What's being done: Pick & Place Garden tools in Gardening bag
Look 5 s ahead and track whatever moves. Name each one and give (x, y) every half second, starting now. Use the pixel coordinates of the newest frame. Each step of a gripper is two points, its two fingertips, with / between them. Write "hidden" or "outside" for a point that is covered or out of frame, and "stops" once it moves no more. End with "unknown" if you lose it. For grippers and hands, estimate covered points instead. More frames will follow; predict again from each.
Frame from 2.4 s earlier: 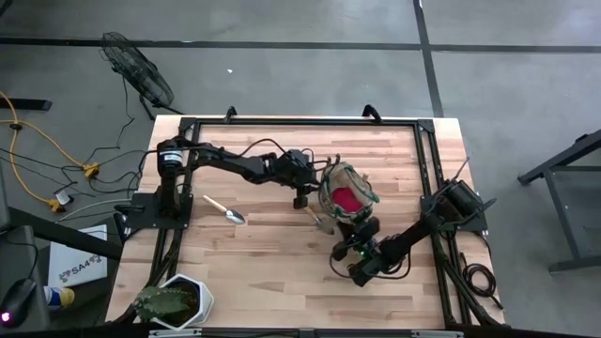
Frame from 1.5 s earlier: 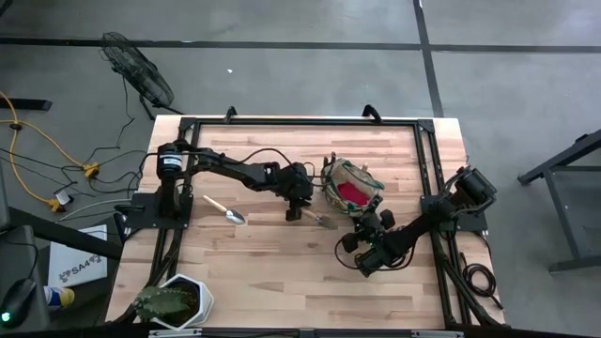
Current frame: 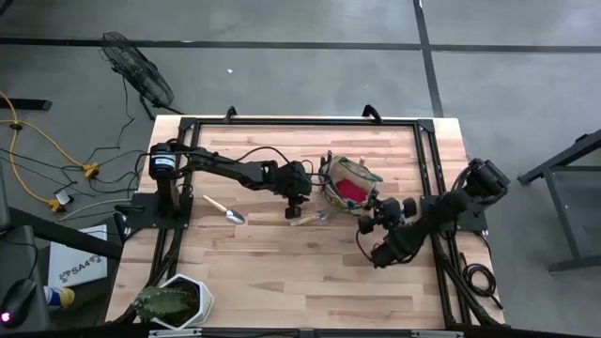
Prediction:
floral gardening bag: (351, 185) (339, 178) (331, 173) stops
robot's left gripper: (309, 196)/(309, 201) (305, 198)/(305, 202) (294, 193)/(294, 197) (272, 195)/(272, 199) (242, 201)/(242, 206) (225, 212)/(225, 217) (219, 206)/(216, 216) (221, 200)/(216, 216) (224, 197)/(219, 212) (223, 200)/(218, 213) (223, 204)/(220, 212)
robot's right gripper: (375, 198)/(375, 198) (367, 184)/(367, 184) (357, 178)/(357, 178) (358, 184)/(358, 184) (357, 198)/(361, 195) (355, 211)/(363, 202) stops

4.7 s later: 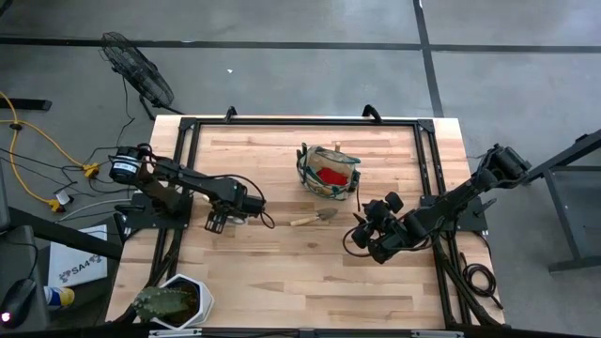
wide silver trowel: (225, 210) (225, 210) (224, 212) (224, 212) (226, 213) (236, 215) (266, 223) (296, 220) (301, 198) (307, 177) (309, 172)
robot's left gripper: (223, 202)/(218, 213) (224, 205)/(220, 213) (221, 207)/(218, 215) (219, 208)/(217, 214) (218, 211)/(217, 214) (231, 223)/(230, 226) (272, 236)/(271, 238) (308, 232)/(306, 235) (316, 196)/(314, 200) (317, 177)/(315, 180) (318, 174)/(316, 177)
robot's right gripper: (355, 213)/(362, 204) (354, 214)/(362, 205) (354, 214)/(362, 206) (354, 214)/(361, 206) (354, 215)/(361, 206) (352, 219)/(359, 210) (338, 237)/(341, 225) (336, 248)/(338, 234) (339, 242)/(343, 233) (338, 223)/(346, 216) (330, 207)/(338, 201)

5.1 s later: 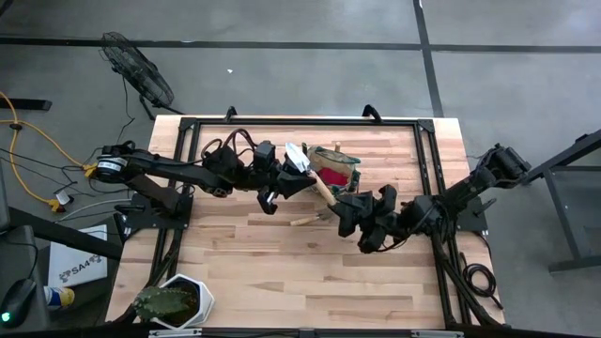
wide silver trowel: (309, 172) (310, 172) (309, 171) (309, 171) (309, 168) (318, 162) (320, 165) (323, 170) (323, 172) (326, 176) (328, 178)
robot's left gripper: (318, 174)/(317, 178) (319, 174)/(317, 178) (320, 174)/(318, 177) (320, 175)/(319, 178) (323, 177)/(322, 180) (331, 176)/(331, 179) (332, 177)/(331, 180) (332, 177)/(331, 180) (332, 179)/(331, 183) (335, 183)/(335, 186) (335, 184)/(334, 187)
robot's right gripper: (329, 206)/(337, 200) (329, 203)/(336, 197) (330, 200)/(333, 197) (330, 200)/(333, 197) (329, 197)/(333, 193) (330, 191)/(334, 186) (333, 195)/(336, 190) (337, 198)/(340, 193) (342, 200)/(345, 196) (347, 199)/(350, 194) (350, 208)/(358, 198)

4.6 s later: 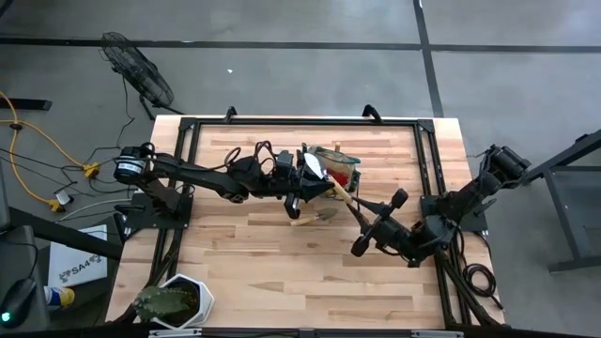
wide silver trowel: (327, 177) (328, 178) (331, 186) (329, 186) (327, 188) (325, 192) (325, 192) (325, 193) (325, 193) stops
robot's left gripper: (335, 183)/(335, 186) (335, 183)/(334, 186) (337, 187)/(336, 189) (336, 181)/(336, 182) (330, 192)/(331, 193) (327, 198)/(328, 200) (327, 199)/(328, 200) (327, 199)/(327, 200) (326, 201)/(327, 202) (325, 204)/(326, 205) (324, 208)/(325, 209)
robot's right gripper: (348, 202)/(352, 197) (348, 210)/(358, 198) (340, 208)/(347, 198) (340, 208)/(343, 200) (337, 216)/(335, 212) (331, 220)/(327, 217) (326, 218)/(321, 216) (324, 221)/(321, 220) (319, 222)/(317, 222) stops

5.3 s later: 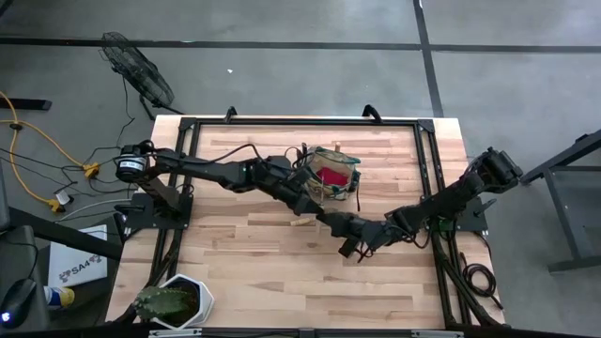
wide silver trowel: (322, 201) (323, 199) (324, 197) (327, 202) (333, 198) (342, 188) (344, 188) (343, 195) (340, 208) (335, 211) (330, 203)
robot's left gripper: (322, 212)/(323, 214) (324, 210)/(325, 211) (325, 207)/(326, 208) (325, 204)/(327, 206) (325, 202)/(328, 206) (324, 199)/(324, 206) (312, 193)/(310, 202) (305, 196)/(302, 206) (300, 202)/(296, 213) (293, 210)/(288, 220) (283, 206)/(280, 217)
robot's right gripper: (320, 215)/(317, 214) (318, 224)/(315, 224) (318, 224)/(316, 223) (318, 224)/(316, 223) (319, 220)/(318, 218) (327, 195)/(329, 192) (332, 180)/(335, 177) (333, 185)/(336, 182) (335, 207)/(338, 204) (325, 211)/(328, 209) (326, 199)/(329, 197)

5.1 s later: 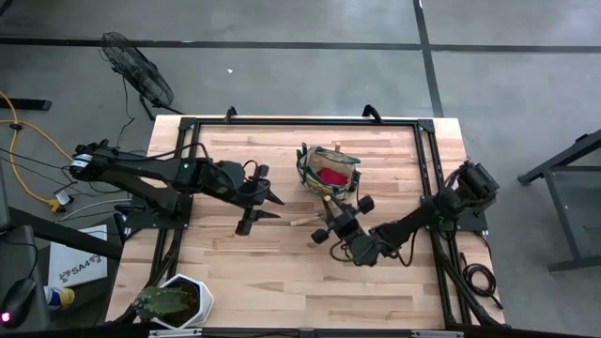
wide silver trowel: (330, 201) (329, 193) (328, 186) (330, 185) (333, 184) (334, 183) (335, 182) (334, 183) (333, 184) stops
robot's left gripper: (283, 205)/(280, 217) (283, 205)/(280, 217) (276, 212)/(273, 223) stops
robot's right gripper: (324, 197)/(327, 194) (323, 182)/(326, 180) (320, 172)/(323, 170) (324, 168)/(328, 167) (328, 170)/(332, 168) (330, 171)/(334, 170) (331, 170)/(334, 169) (329, 171)/(334, 170) (328, 172)/(332, 170) (325, 173)/(336, 169) (327, 171)/(342, 166)

